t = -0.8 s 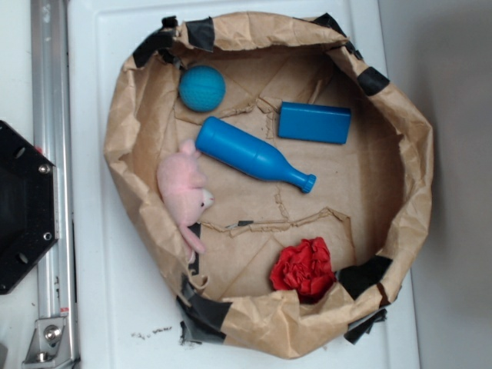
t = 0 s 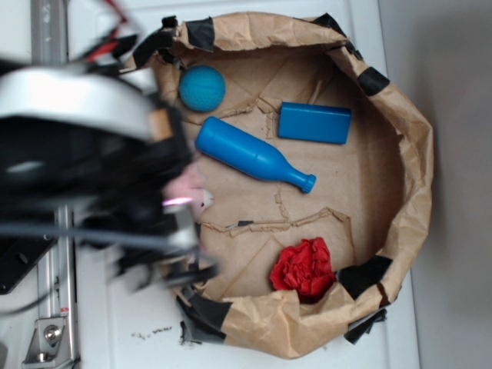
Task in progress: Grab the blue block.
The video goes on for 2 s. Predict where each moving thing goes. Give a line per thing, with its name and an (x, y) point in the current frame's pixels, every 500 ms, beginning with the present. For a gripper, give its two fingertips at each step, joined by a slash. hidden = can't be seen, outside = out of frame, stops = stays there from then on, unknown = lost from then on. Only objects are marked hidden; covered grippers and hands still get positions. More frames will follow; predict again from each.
black robot gripper: (168, 115)/(175, 201) (274, 93)/(266, 171) (304, 83)/(294, 150) (322, 93)/(316, 139) (323, 98)/(319, 140)

